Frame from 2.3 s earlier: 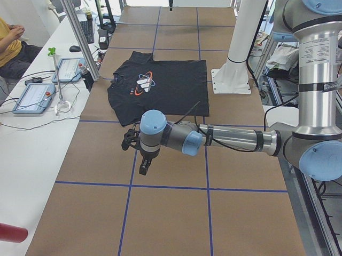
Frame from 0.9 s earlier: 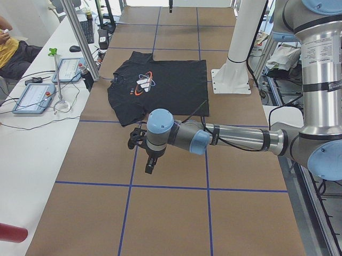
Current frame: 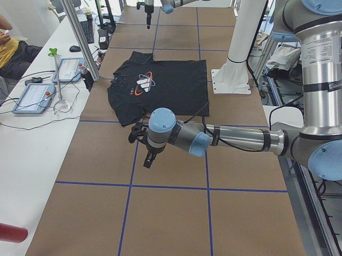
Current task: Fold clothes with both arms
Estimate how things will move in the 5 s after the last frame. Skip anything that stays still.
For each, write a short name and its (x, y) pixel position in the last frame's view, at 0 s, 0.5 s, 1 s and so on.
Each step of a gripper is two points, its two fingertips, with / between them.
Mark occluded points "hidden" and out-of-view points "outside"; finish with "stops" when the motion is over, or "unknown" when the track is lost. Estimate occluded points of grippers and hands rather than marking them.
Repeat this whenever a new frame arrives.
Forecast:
robot's left gripper: (148, 164)/(156, 147) (148, 162)/(156, 146) (148, 161)/(156, 145) (148, 160)/(156, 144) (148, 159)/(157, 143) stops
robot's right gripper: (149, 28)/(150, 24) (140, 35)/(141, 30) (132, 44)/(133, 39) (130, 50)/(132, 46) (132, 51)/(133, 48) (133, 51)/(134, 49) (133, 52)/(133, 50) (133, 53)/(134, 51) (133, 52)/(133, 52) (134, 51)/(134, 51) (138, 61)/(138, 61)

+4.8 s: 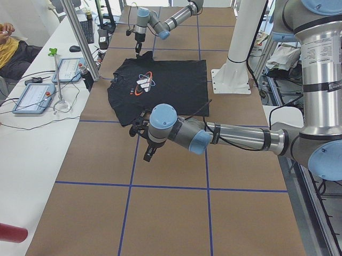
robot's left gripper: (149, 157)/(157, 141) (149, 157)/(158, 141) (149, 157)/(158, 141) (149, 157)/(158, 141) (145, 147)/(154, 131) (132, 128)/(140, 114) (120, 127)/(128, 117) (119, 127)/(124, 121) stops
robot's right gripper: (138, 57)/(138, 57) (136, 65)/(136, 65) (134, 69)/(134, 69) (133, 70)/(133, 70) (132, 72)/(134, 70) (137, 71)/(142, 67) (150, 62)/(154, 58) (156, 59)/(159, 55) (156, 59)/(159, 55) (156, 59)/(159, 55) (159, 56)/(162, 52)

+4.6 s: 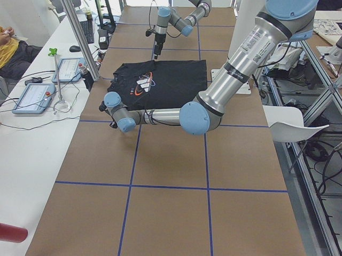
robot's left gripper: (119, 126)/(124, 121) (119, 126)/(123, 122) (120, 126)/(124, 122) (121, 126)/(123, 124) (121, 122)/(121, 122) (125, 108)/(125, 108) (133, 90)/(133, 90) (128, 91)/(128, 91) (126, 92)/(127, 88) (132, 89)/(135, 77) (146, 92)/(147, 78)
robot's right gripper: (156, 59)/(159, 55) (159, 56)/(162, 52) (160, 55)/(163, 52) (160, 55)/(163, 52) (160, 56)/(163, 52) (160, 55)/(163, 51) (160, 55)/(163, 51) (160, 55)/(163, 52) (160, 55)/(163, 51) (165, 55)/(169, 51) (184, 58)/(190, 55)

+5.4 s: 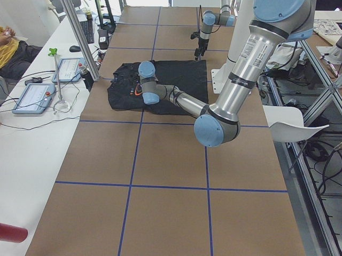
robot's left gripper: (147, 92)/(148, 78) (148, 92)/(149, 79) (148, 93)/(149, 80) (149, 94)/(149, 80) (149, 94)/(149, 81) (150, 96)/(151, 83) (171, 101)/(169, 88) (198, 105)/(193, 93) (205, 113)/(200, 103) (206, 116)/(201, 107) (208, 118)/(203, 109)
robot's right gripper: (196, 60)/(202, 56) (202, 61)/(207, 57) (203, 61)/(207, 57) (204, 61)/(208, 58) (204, 61)/(206, 60) (205, 59)/(205, 59) (207, 57)/(207, 57) stops

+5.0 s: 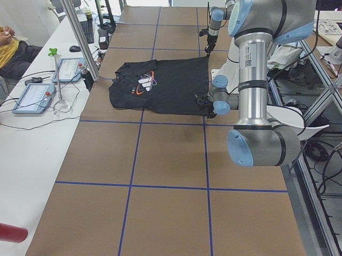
black printed T-shirt: (161, 86) (161, 86) (161, 86) (162, 86) (161, 85) (159, 84) (157, 82) (153, 82) (150, 82) stops
robot's left gripper: (208, 118)/(203, 109) (211, 117)/(207, 110) (210, 115)/(208, 113) (210, 111)/(210, 111) (215, 98)/(215, 98) (213, 84)/(213, 84) (189, 77)/(189, 77) (160, 81)/(160, 80) (140, 89)/(140, 89) (130, 97)/(130, 96) (124, 103)/(123, 103)
robot's right gripper: (208, 56)/(208, 56) (209, 56)/(209, 56) (208, 56)/(208, 56) (208, 55)/(209, 55) (213, 49)/(213, 49) (211, 40)/(211, 40) (189, 36)/(189, 36) (166, 38)/(166, 38) (154, 40)/(154, 40) (145, 47)/(145, 47) (142, 52)/(142, 52)

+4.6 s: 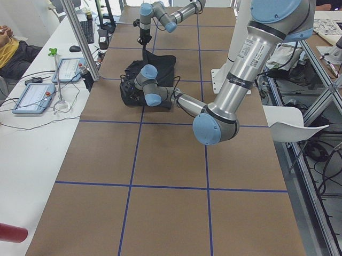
robot's left gripper: (129, 97)/(129, 97) (123, 104)/(123, 103) (120, 112)/(118, 105) (118, 111)/(116, 102) (119, 108)/(116, 100) (121, 106)/(119, 97) stops
robot's right gripper: (145, 48)/(145, 48) (142, 52)/(142, 52) (136, 52)/(141, 50) (148, 52)/(156, 50) (162, 52)/(171, 50) (167, 56)/(176, 55) (171, 60)/(178, 58) (174, 59)/(175, 59) (176, 57)/(176, 57) (174, 57)/(175, 57) (172, 58)/(177, 56)

